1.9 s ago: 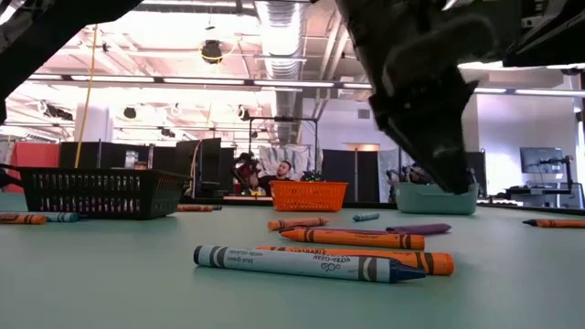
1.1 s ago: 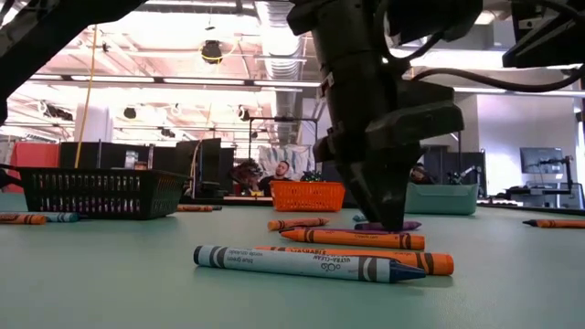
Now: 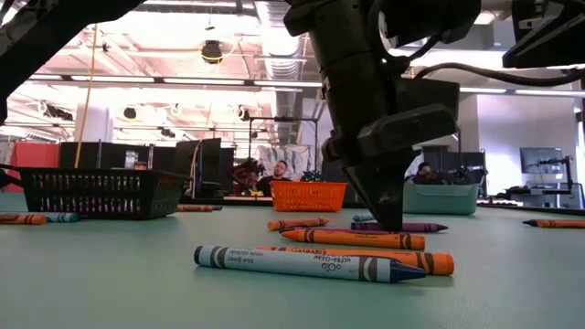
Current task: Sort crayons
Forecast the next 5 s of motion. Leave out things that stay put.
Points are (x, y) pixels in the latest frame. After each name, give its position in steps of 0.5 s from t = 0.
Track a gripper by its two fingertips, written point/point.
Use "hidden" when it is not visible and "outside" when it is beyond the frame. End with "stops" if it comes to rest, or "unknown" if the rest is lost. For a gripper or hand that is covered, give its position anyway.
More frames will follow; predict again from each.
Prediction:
purple crayon: (399, 228) (344, 171) (244, 125) (143, 139) hidden hidden hidden hidden hidden hidden hidden
robot's left gripper: (375, 248)/(376, 249) (354, 174)/(355, 175) (252, 102)/(252, 103) (143, 125)/(142, 126) (92, 185)/(91, 185) (93, 185)/(87, 189) (134, 130)/(124, 130) (79, 89)/(57, 69) (9, 181)/outside (56, 195)/(35, 198) (67, 194)/(57, 196)

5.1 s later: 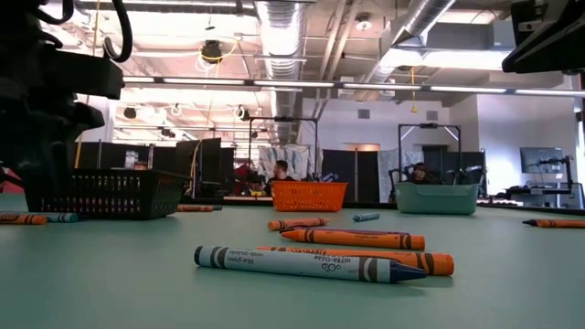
blue-green crayon: (32, 218) (29, 218) (27, 218) (37, 192) (213, 66) (327, 71) (396, 119) hidden hidden hidden hidden
robot's left gripper: (67, 194)/(57, 196) (63, 221)/(54, 224) (48, 226)/(43, 227) (70, 193)/(68, 193) (242, 49)/(242, 49) (336, 56)/(337, 56) (415, 100)/(415, 100) (427, 138)/(427, 137) (422, 147)/(427, 144) (426, 134)/(432, 130) (384, 91)/(389, 86)
robot's right gripper: (516, 67)/(505, 66) (516, 67)/(505, 66) (516, 67)/(505, 66) (516, 67)/(505, 66) (516, 67)/(505, 66) (485, 61)/(479, 58) (485, 66)/(479, 63) (485, 69)/(480, 66) stops

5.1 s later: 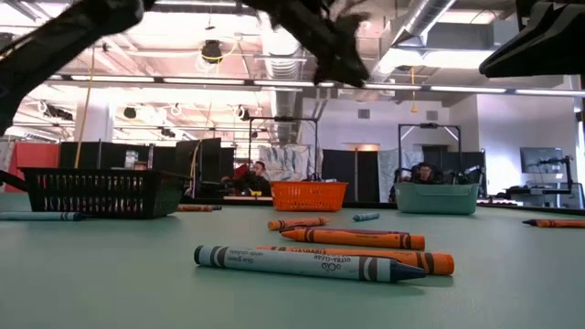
orange crayon: (353, 239) (353, 239) (353, 239) (353, 239) (353, 239) (353, 239) (355, 230) (363, 185) (372, 141) (356, 127) (325, 147)
purple crayon: (362, 234) (362, 234) (362, 234) (362, 234) (362, 234) (358, 233) (350, 232) stops
robot's left gripper: (366, 84)/(371, 78) (269, 63)/(272, 56) (318, 114)/(324, 107) (295, 194)/(305, 195) (344, 180)/(342, 180) (339, 206)/(335, 209) (335, 241)/(331, 248) (328, 247)/(327, 248) (366, 192)/(366, 192) (351, 128)/(351, 129) (306, 155)/(307, 155)

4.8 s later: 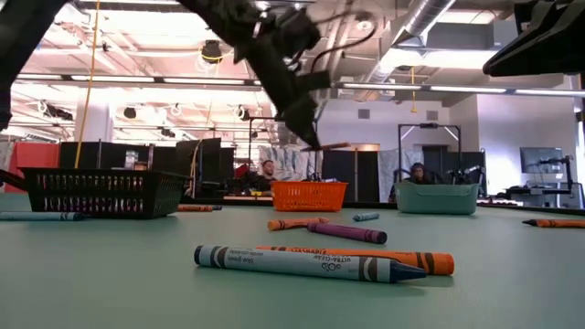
robot's left gripper: (320, 148)/(320, 148) (299, 172)/(300, 172) (298, 174)/(299, 176) (276, 122)/(277, 123) (213, 57)/(214, 56) (204, 33)/(202, 27) (186, 49)/(182, 44) (180, 76)/(175, 73) (179, 64)/(173, 61) (179, 66)/(173, 64) (179, 68)/(173, 66)
robot's right gripper: (491, 70)/(485, 68) (491, 72)/(485, 69) (491, 72)/(485, 69) (491, 70)/(484, 68) (462, 82)/(458, 81) (448, 72)/(444, 75) (569, 93)/(562, 100) outside outside outside outside

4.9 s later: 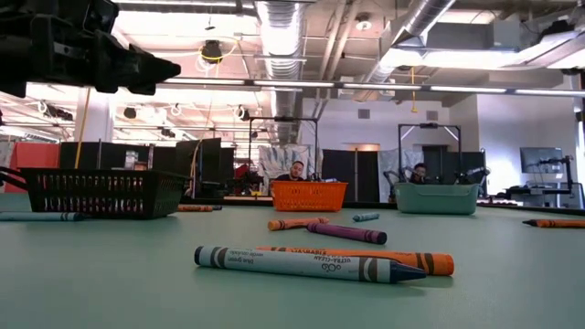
orange crayon: hidden hidden hidden hidden hidden hidden (487, 169) (360, 159) (310, 163) (308, 180) hidden
robot's left gripper: (179, 67)/(173, 65) (179, 70)/(173, 68) (179, 71)/(172, 69) (179, 71)/(172, 69) (178, 72)/(172, 70) (178, 72)/(172, 71) (179, 75)/(173, 73) (179, 77)/(173, 75) (181, 84)/(176, 84) stops
robot's right gripper: outside outside outside outside outside outside (547, 178)/(547, 178) (338, 159)/(338, 159) (301, 164)/(301, 164) (308, 163)/(310, 159) (339, 106)/(342, 108)

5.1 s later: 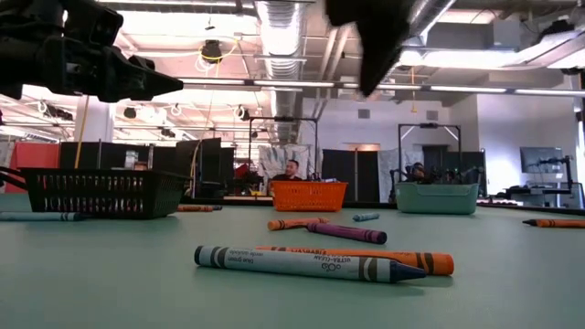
blue-green crayon: hidden hidden hidden hidden hidden (511, 154) (412, 130) (420, 162) hidden hidden hidden
robot's left gripper: (182, 84)/(177, 83) (179, 75)/(173, 73) (179, 76)/(173, 74) (179, 75)/(173, 73) (180, 74)/(174, 73) (180, 74)/(174, 73) (180, 74)/(174, 73) (181, 77)/(176, 76) (181, 77)/(177, 76) (175, 98)/(170, 93) (171, 45)/(161, 36)
robot's right gripper: (364, 92)/(365, 96) outside outside outside outside (480, 135)/(480, 136) (401, 129)/(401, 129) (417, 163)/(417, 163) (433, 172)/(432, 169) (411, 144)/(411, 142) (395, 122)/(392, 120)

